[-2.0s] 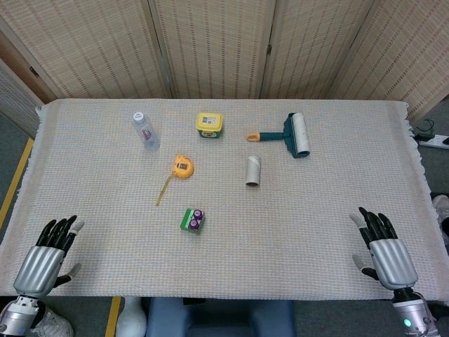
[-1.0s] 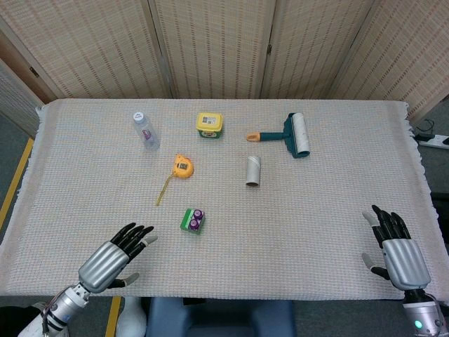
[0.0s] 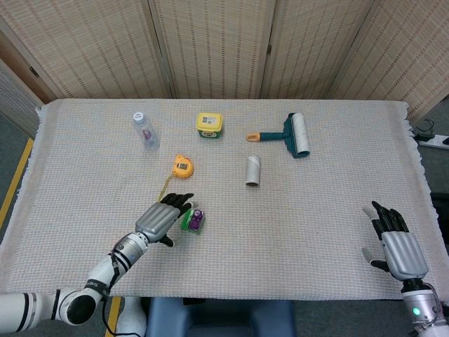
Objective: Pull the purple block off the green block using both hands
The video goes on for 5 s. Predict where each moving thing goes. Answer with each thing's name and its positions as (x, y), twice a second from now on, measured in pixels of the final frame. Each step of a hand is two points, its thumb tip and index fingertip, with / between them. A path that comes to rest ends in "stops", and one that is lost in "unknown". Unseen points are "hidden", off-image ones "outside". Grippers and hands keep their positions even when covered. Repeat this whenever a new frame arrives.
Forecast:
purple block: (196, 219) (196, 219) (196, 219) (196, 219) (197, 219) (197, 220) (193, 218) (189, 214) (186, 208) (192, 207) (196, 204)
green block: (192, 221) (192, 221) (192, 221) (192, 221) (192, 221) (193, 221) (192, 219) (190, 214) (189, 210) (195, 208) (199, 206)
left hand: (174, 244)/(198, 204) (184, 241)/(206, 205) (190, 236)/(207, 204) (191, 234)/(206, 206) (191, 232)/(204, 207) (192, 232)/(204, 208) (189, 231)/(201, 206) (186, 226)/(196, 202) (187, 222)/(192, 196) (193, 221)/(198, 194) (197, 218)/(202, 191)
right hand: (363, 248)/(363, 207) (363, 247)/(363, 206) (363, 249)/(363, 207) (363, 249)/(363, 207) (363, 249)/(362, 207) (362, 249)/(361, 207) (354, 249)/(353, 208) (330, 249)/(328, 208) (281, 247)/(280, 207) (251, 235)/(252, 193) (234, 232)/(234, 191)

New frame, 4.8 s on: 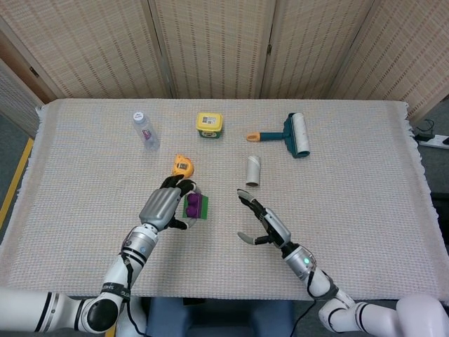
purple block: (194, 206) (199, 201) (210, 209) (211, 211) (213, 212) (213, 211) (213, 207) (202, 198) (178, 190) (173, 205) (172, 215)
green block: (196, 207) (203, 204) (215, 211) (215, 213) (215, 215) (218, 212) (224, 214) (233, 214) (243, 216) (276, 218) (297, 221)
left hand: (195, 219)/(200, 192) (201, 216)/(204, 188) (213, 223)/(217, 196) (213, 225)/(218, 198) (215, 227)/(219, 199) (215, 225)/(219, 198) (214, 221)/(218, 193) (204, 212)/(208, 185) (180, 204)/(182, 177) (172, 219)/(177, 193) (170, 227)/(174, 203)
right hand: (238, 233)/(238, 192) (228, 231)/(227, 190) (223, 232)/(222, 192) (223, 231)/(221, 199) (223, 230)/(222, 201) (224, 226)/(222, 199) (231, 227)/(227, 200) (241, 227)/(237, 200) (254, 229)/(247, 201) (286, 230)/(276, 204) (307, 233)/(296, 208)

